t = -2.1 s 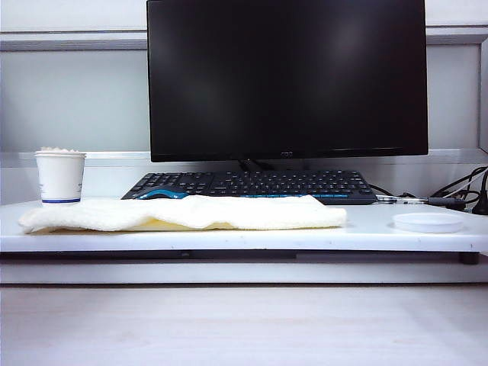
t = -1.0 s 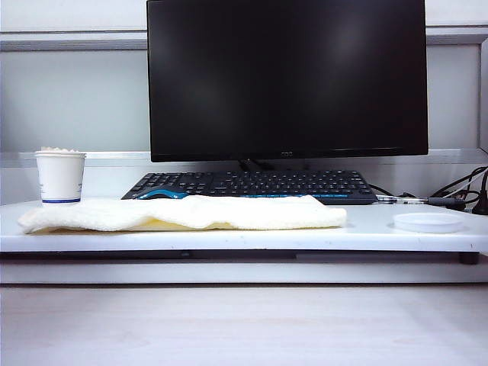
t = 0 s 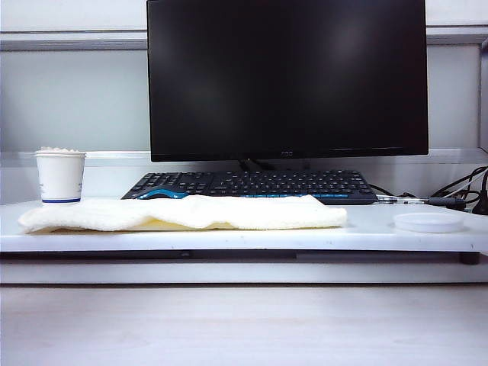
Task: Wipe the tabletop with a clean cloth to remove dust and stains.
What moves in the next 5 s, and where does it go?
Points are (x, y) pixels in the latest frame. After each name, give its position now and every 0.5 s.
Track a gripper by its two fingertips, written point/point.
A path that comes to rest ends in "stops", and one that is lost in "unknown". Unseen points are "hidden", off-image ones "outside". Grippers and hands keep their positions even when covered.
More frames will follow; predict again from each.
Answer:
pale yellow cloth: (183, 213) (183, 213) (183, 213) (183, 213) (179, 213) (181, 215) (225, 219) (273, 209) (134, 219) (125, 215) (249, 210)
white plastic lid: (429, 223) (429, 223) (429, 223) (429, 223) (429, 223) (429, 223) (447, 222) (485, 220) (485, 220) (485, 220) hidden
black robot gripper: outside (435, 42)/(441, 43) (302, 74)/(322, 86) (188, 105)/(240, 139) (163, 179)/(222, 204) (191, 198)/(232, 207) (260, 202)/(276, 206) (287, 194)/(300, 198) (173, 194)/(188, 202) (160, 196)/(177, 203) (272, 195)/(288, 200)

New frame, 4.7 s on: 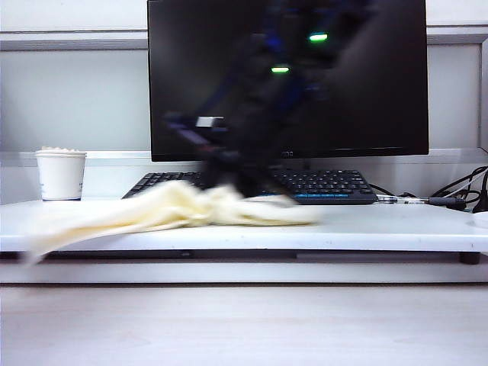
pale yellow cloth: (166, 212) (315, 208) (372, 206) (246, 211) (156, 212) (121, 215) (128, 216) stops
black robot gripper: (201, 195)/(217, 201) (330, 194)/(345, 199) (379, 191)/(395, 196) (267, 196)/(282, 201) (180, 198)/(200, 204) (103, 184)/(172, 205) (135, 135)/(199, 162) (199, 85)/(251, 104) (334, 40)/(374, 57) outside outside

